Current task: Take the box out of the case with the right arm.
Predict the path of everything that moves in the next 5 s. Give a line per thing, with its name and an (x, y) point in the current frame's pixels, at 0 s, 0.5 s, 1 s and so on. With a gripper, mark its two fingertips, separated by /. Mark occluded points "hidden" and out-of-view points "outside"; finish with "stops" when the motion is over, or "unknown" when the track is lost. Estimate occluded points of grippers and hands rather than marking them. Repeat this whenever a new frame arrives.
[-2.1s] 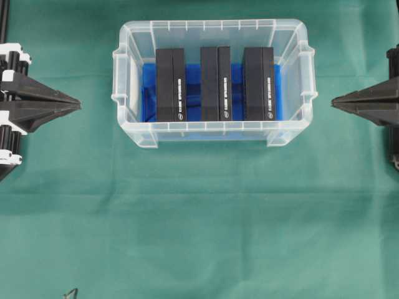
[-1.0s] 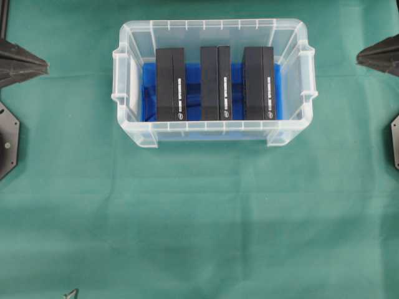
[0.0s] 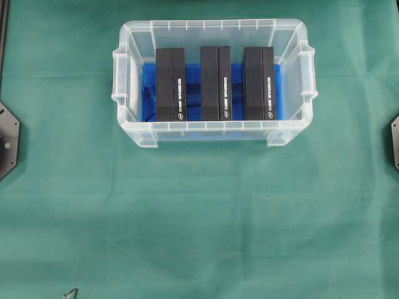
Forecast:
robot's left gripper: outside outside outside outside outside outside (0, 135)/outside outside stops
robot's right gripper: outside outside outside outside outside (376, 49)/outside (376, 46)/outside (371, 45)/outside (305, 50)/(358, 50) (228, 58)/(281, 55) (190, 61)/(241, 56)

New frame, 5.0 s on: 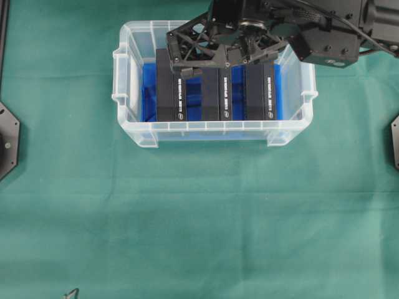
robot's right gripper: (190, 61)/(241, 56) (189, 61)/(241, 56) (189, 61)/(241, 55) (189, 62)/(241, 56) (188, 62)/(239, 56) (188, 63)/(239, 57) (186, 72)/(234, 66) (191, 76)/(236, 71) (192, 93)/(234, 88) (194, 95)/(234, 92) (203, 92)/(233, 91)

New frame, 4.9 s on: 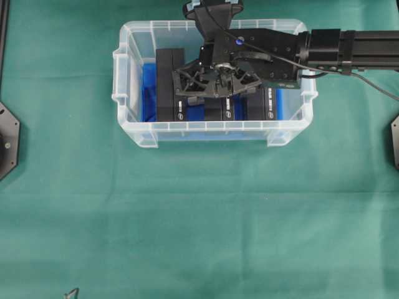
black box: (219, 85) (222, 68) (227, 43) (226, 40) (226, 41) (226, 41) (226, 41) (226, 41) (226, 41) (226, 44) (228, 59)
robot's right gripper: (202, 93)/(232, 91) (203, 70)/(236, 69) (203, 37)/(242, 37) (203, 32)/(243, 32) (202, 33)/(242, 33) (202, 34)/(242, 34) (202, 34)/(242, 34) (202, 34)/(242, 34) (202, 35)/(242, 35) (203, 35)/(243, 34) (203, 50)/(243, 50)

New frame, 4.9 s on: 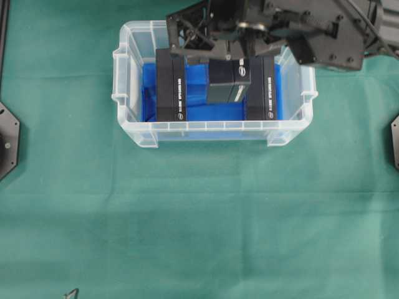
black box: (228, 49) (227, 99) (229, 178) (229, 185) (228, 191) (227, 197) (227, 198) stops
robot's right gripper: (204, 43)/(244, 43) (205, 106)/(246, 107) (214, 178)/(256, 178) (208, 184)/(247, 185) (209, 191)/(243, 192) (212, 196)/(244, 198) (207, 197)/(249, 200) (208, 195)/(251, 198) (213, 173)/(263, 176) (218, 172)/(269, 173) (273, 177)/(324, 178)

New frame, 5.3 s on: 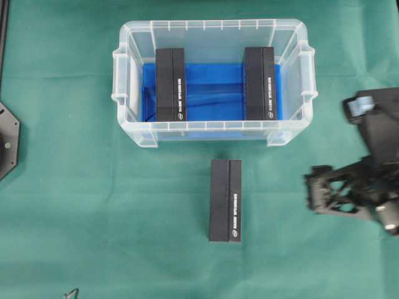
robot's right gripper: (320, 174)/(370, 173) (343, 162)/(393, 158) (338, 91)/(387, 86) (335, 64)/(383, 61) (335, 66)/(383, 63) (336, 66)/(383, 63) (315, 65)/(363, 63) (236, 59)/(284, 56) (168, 62)/(217, 58) (143, 76)/(190, 71) (142, 77)/(190, 72)

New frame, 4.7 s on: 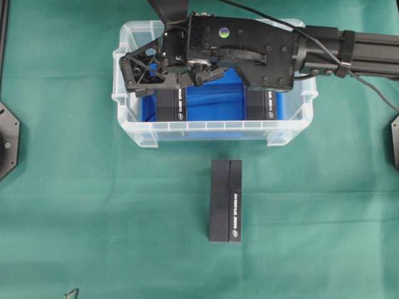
robot's right gripper: (142, 76)/(190, 72) (142, 78)/(190, 73) (140, 75)/(188, 70) (140, 74)/(188, 70) (140, 74)/(188, 69) (141, 73)/(188, 69) (141, 72)/(188, 69) (148, 77)/(192, 74) (152, 87)/(194, 85) (151, 94)/(193, 94) (156, 99)/(188, 99)

